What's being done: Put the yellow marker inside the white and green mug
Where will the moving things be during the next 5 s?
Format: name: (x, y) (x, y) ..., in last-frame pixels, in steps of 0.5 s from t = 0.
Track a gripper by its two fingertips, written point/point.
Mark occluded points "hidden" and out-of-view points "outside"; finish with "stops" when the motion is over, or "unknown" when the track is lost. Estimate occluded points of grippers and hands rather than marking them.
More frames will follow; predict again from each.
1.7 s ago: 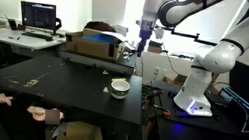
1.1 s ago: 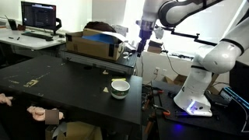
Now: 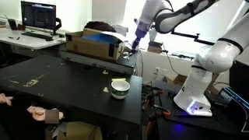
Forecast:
gripper: (136, 45)/(132, 51) (131, 50)/(130, 56) (125, 53)/(126, 59) (118, 58)/(120, 64) (118, 64)/(120, 71) (120, 67)/(122, 73) (121, 69)/(123, 75) (120, 67)/(122, 74) (121, 71)/(122, 78) stops

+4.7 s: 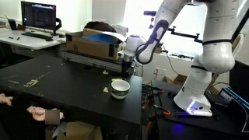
yellow marker: (119, 80) (119, 80) (119, 80) (118, 79) (118, 78) (119, 73) (118, 65) (118, 57) (114, 53) (114, 51) (116, 51)
gripper: (122, 73)/(123, 80) (121, 73)/(122, 80) (120, 75)/(121, 81) (120, 78)/(121, 80) (120, 78)/(120, 80) (121, 73)/(121, 74) (121, 64)/(121, 65) (120, 57)/(120, 58) (117, 53)/(117, 55) (115, 52)/(116, 54) (120, 46)/(120, 49)

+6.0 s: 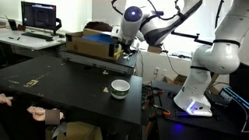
yellow marker: (119, 52) (119, 57) (119, 62) (121, 67) (124, 73) (123, 77) (121, 78) (120, 81) (121, 84) stops
gripper: (123, 49)/(124, 52) (120, 53)/(122, 55) (120, 58)/(122, 60) (122, 62)/(124, 64) (124, 69)/(127, 70) (124, 72)/(126, 73) (121, 72)/(124, 73) (120, 75)/(124, 76) (116, 73)/(126, 77) (114, 61)/(125, 68) (116, 54)/(123, 64)

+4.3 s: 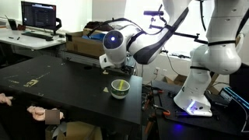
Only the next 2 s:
gripper: (114, 67)/(126, 73) (115, 55)/(124, 64) (116, 56)/(121, 66) (118, 58)/(121, 67) (118, 58)/(121, 67)

